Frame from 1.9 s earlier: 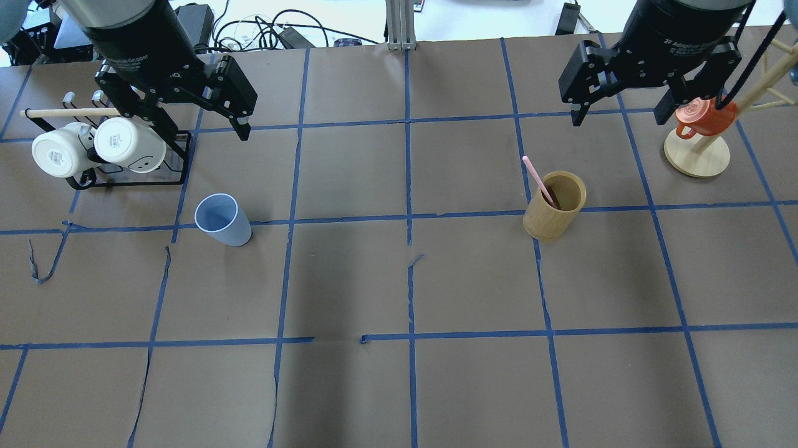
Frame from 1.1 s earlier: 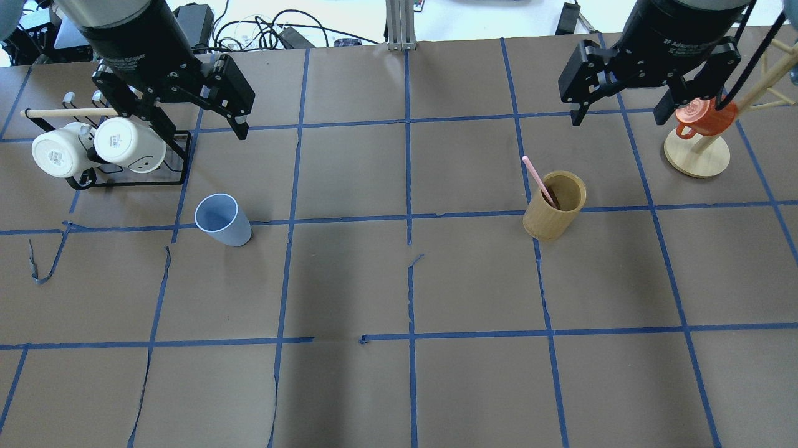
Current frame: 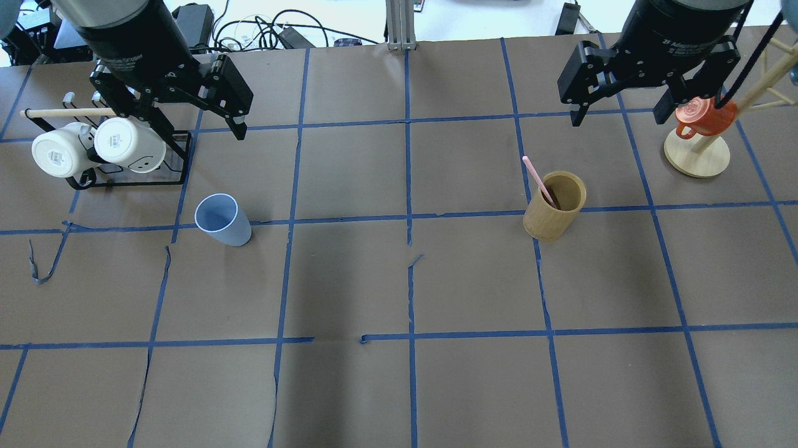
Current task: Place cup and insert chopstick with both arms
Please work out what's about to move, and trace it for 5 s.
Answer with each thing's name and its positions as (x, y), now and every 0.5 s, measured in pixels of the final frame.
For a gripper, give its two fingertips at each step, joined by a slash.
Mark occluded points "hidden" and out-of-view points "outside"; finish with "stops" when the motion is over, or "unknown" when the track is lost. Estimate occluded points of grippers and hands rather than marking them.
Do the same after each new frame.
light blue cup: (223, 219) (223, 219) (223, 219) (223, 219) (223, 219) (221, 221) (259, 216) (314, 208) (368, 200) (394, 196) (405, 195)
pink chopstick: (544, 189) (544, 189) (544, 189) (544, 189) (544, 189) (545, 191) (543, 192) (540, 193) (537, 194) (541, 182) (548, 164)
tan bamboo holder: (555, 205) (555, 205) (555, 205) (555, 205) (555, 205) (555, 205) (554, 207) (553, 210) (552, 213) (550, 216) (548, 220)
robot's left gripper: (174, 137)/(241, 135) (175, 140)/(242, 138) (197, 149)/(254, 148) (212, 197)/(259, 200) (222, 209)/(257, 212) (230, 214)/(235, 214) (237, 202)/(239, 203) (309, 188)/(311, 187) (384, 181)/(385, 180) (415, 179)/(416, 177) (407, 185)/(428, 168)
robot's right gripper: (579, 119)/(656, 117) (579, 122)/(656, 120) (568, 119)/(639, 113) (552, 137)/(605, 111) (526, 168)/(570, 143) (525, 179)/(555, 161) (524, 167)/(551, 151) (527, 161)/(545, 151) (532, 156)/(539, 153) (536, 140)/(540, 138) (544, 129)/(548, 127)

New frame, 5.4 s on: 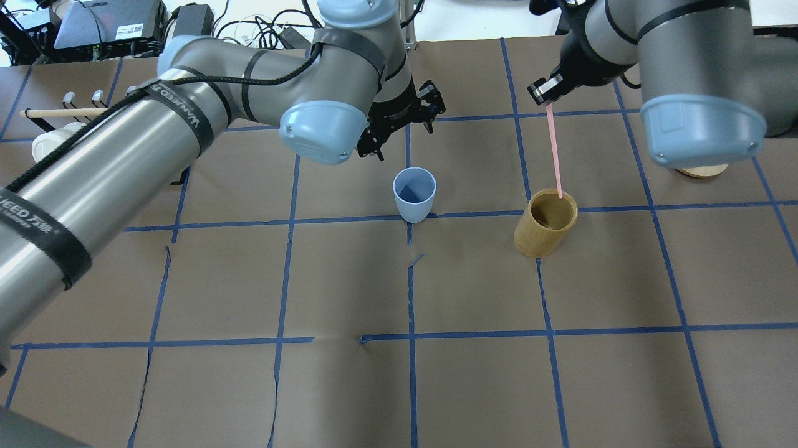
pink chopstick: (555, 148) (552, 112) (490, 110) (438, 119) (417, 130) (409, 139) (409, 150) (422, 164) (428, 167) stops
robot's left gripper: (382, 154)/(425, 129) (344, 137)/(402, 123) (258, 152)/(323, 145) (198, 133)/(264, 131) (192, 132)/(259, 129) stops
robot's right gripper: (550, 97)/(555, 94) (539, 43)/(544, 40) (473, 53)/(477, 51) (435, 65)/(439, 63) (420, 75)/(424, 73) (413, 86)/(417, 84) (403, 94)/(424, 84) (411, 96)/(464, 77) (488, 120)/(553, 115) (543, 135)/(613, 138) (554, 141)/(624, 146)

